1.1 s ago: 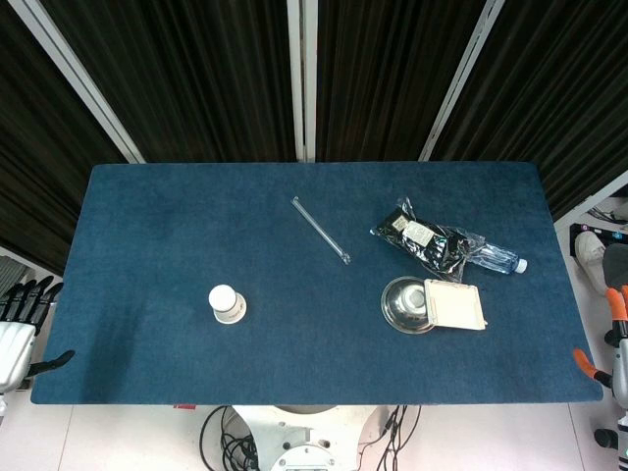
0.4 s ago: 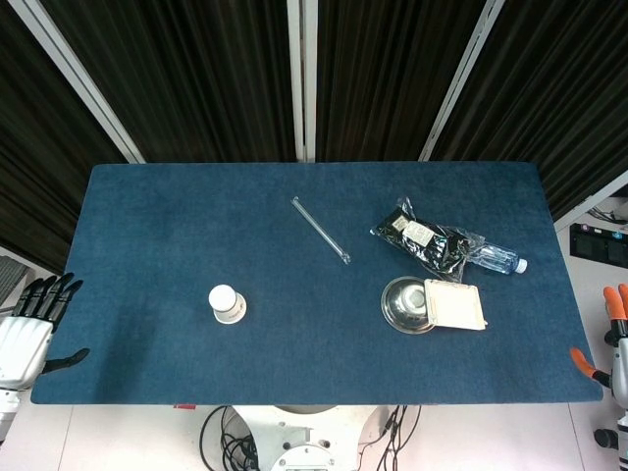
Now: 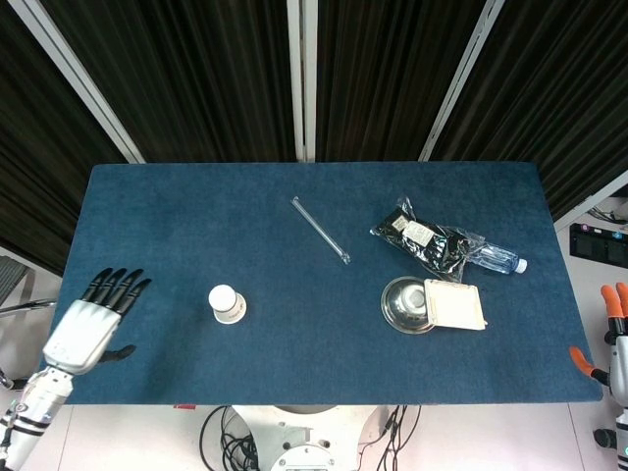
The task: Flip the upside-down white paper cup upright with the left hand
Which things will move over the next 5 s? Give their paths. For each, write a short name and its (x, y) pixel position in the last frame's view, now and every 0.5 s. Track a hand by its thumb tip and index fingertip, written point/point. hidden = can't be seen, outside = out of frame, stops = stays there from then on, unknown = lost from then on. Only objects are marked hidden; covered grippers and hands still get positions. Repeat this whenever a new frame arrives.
white paper cup: (227, 304) (227, 304) (227, 304) (233, 303) (250, 300) (238, 285) stops
left robot hand with black fingers: (134, 347)/(150, 280) (194, 334)/(230, 278) (219, 322)/(252, 280) (227, 317)/(247, 285) (242, 316)/(256, 279) (242, 301)/(242, 269) (243, 304)/(244, 271) (237, 304)/(243, 258) (226, 313)/(247, 254) (235, 326)/(261, 268) (244, 317)/(265, 263)
right robot hand with orange fingertips: (572, 348)/(604, 287) (582, 349)/(617, 287) (585, 351)/(622, 290) (583, 351)/(619, 290) (583, 351)/(619, 290) (580, 351)/(614, 290) (584, 350)/(619, 290) (587, 346)/(624, 286) stops

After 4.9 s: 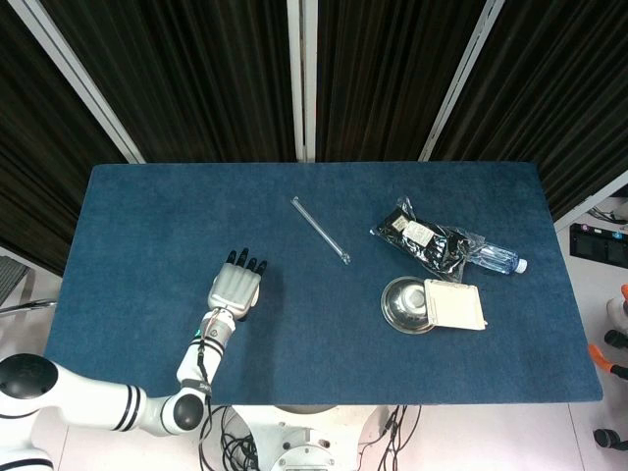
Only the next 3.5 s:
white paper cup: (237, 288) (238, 288) (243, 281) (240, 264) (222, 260) stops
left robot hand with black fingers: (243, 318)/(266, 262) (247, 312)/(264, 266) (253, 301)/(262, 260) (250, 281)/(248, 247) (233, 274)/(227, 241) (232, 278)/(225, 245) (231, 281)/(220, 234) (221, 285)/(204, 226)
right robot hand with orange fingertips: (591, 346)/(625, 287) (589, 347)/(621, 287) (588, 347)/(620, 287) (581, 348)/(612, 288) (580, 348)/(610, 288) (583, 348)/(614, 288) (586, 347)/(617, 287) (593, 346)/(626, 286)

